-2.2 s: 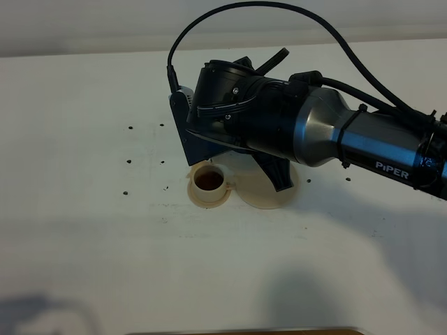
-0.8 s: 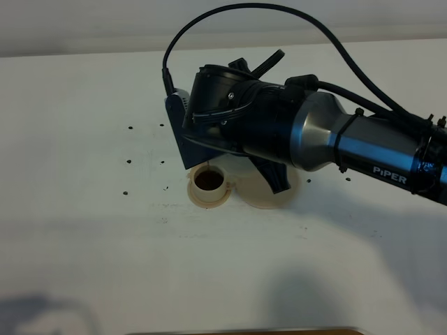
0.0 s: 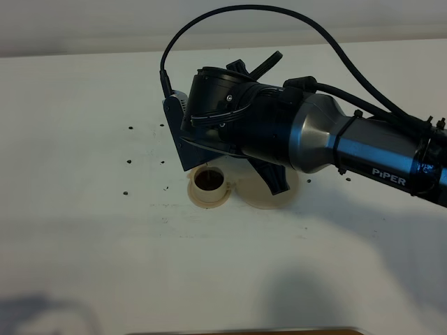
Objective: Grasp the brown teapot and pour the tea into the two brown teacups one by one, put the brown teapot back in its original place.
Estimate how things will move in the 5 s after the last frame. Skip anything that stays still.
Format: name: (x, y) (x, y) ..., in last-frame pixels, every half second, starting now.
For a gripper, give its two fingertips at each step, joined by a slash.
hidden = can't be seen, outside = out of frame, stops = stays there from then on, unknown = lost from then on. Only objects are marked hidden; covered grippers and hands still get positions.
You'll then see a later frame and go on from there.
brown teapot: (232, 142) (232, 141) (233, 141) (233, 140) (232, 142) (230, 146) (227, 155) (211, 179) (184, 202) (179, 206) (181, 207)
black robot gripper: (256, 140)/(252, 131) (257, 139)/(253, 130) (257, 137)/(253, 129) (258, 137)/(254, 128) (257, 139)/(252, 131) (255, 149)/(254, 141) (252, 166)/(256, 158) (237, 196)/(244, 189) (214, 222)/(221, 216) (207, 228)/(214, 222) (207, 230)/(214, 224)

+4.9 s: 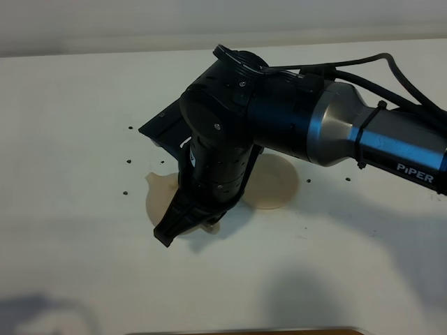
brown teapot: (178, 202) (190, 221) (194, 212) (204, 222) (211, 210) (226, 166) (240, 117) (228, 101) (247, 94) (247, 90) (236, 87)
black robot gripper: (205, 225)/(212, 219) (215, 244)/(222, 238) (218, 236)/(225, 230) (228, 247)/(235, 241) (237, 236)/(244, 230) (254, 191)/(261, 184) (270, 139)/(276, 132) (257, 119)/(263, 112) (275, 108)/(280, 101) (276, 101)/(279, 93) (267, 90)/(268, 82)

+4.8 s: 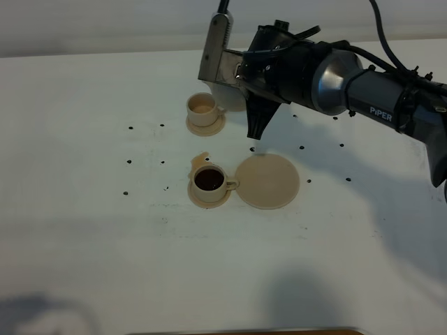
brown teapot: (236, 87) (235, 89) (240, 79) (240, 78) (237, 84) (236, 84) (235, 79) (234, 77) (233, 79) stops
black robot gripper: (267, 91)/(269, 83) (266, 88)/(268, 80) (270, 75)/(270, 66) (270, 73)/(270, 65) (265, 79)/(265, 70) (263, 76)/(261, 68) (260, 70)/(257, 62) (259, 68)/(256, 60) (258, 69)/(255, 61) stops

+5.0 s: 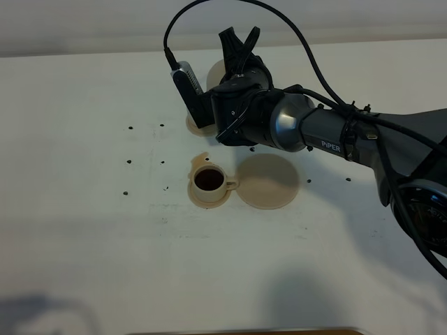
brown teapot: (232, 82) (232, 82) (231, 81) (230, 78) (230, 75) (229, 72) (228, 69) stops
black robot gripper: (256, 70)/(252, 63) (256, 70)/(252, 62) (255, 68)/(251, 61) (254, 65)/(251, 58) (254, 62)/(250, 55) (253, 58)/(249, 51) (252, 53)/(247, 46) (251, 50)/(247, 44) stops

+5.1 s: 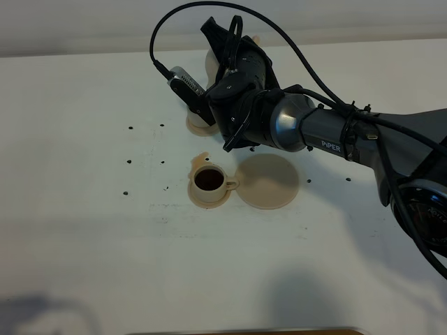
brown teapot: (230, 66) (230, 68) (231, 74) (232, 71) (249, 73) (238, 97) (244, 120) (246, 124) (263, 121) (264, 166) (266, 167)
black robot gripper: (254, 49)/(249, 43) (255, 51)/(250, 45) (256, 60)/(252, 53) (260, 68)/(260, 59) (277, 88)/(282, 80) (264, 118)/(271, 112) (267, 141)/(274, 135) (269, 146)/(276, 140) (286, 146)/(293, 140) (284, 191)/(292, 186) (285, 193)/(293, 188)

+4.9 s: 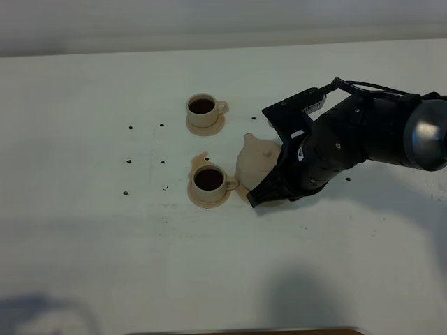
black robot gripper: (285, 192)/(293, 187) (285, 198)/(293, 193) (281, 202)/(299, 191) (295, 198)/(332, 177) (373, 160)/(400, 141) (446, 167)/(446, 148) outside outside outside outside outside

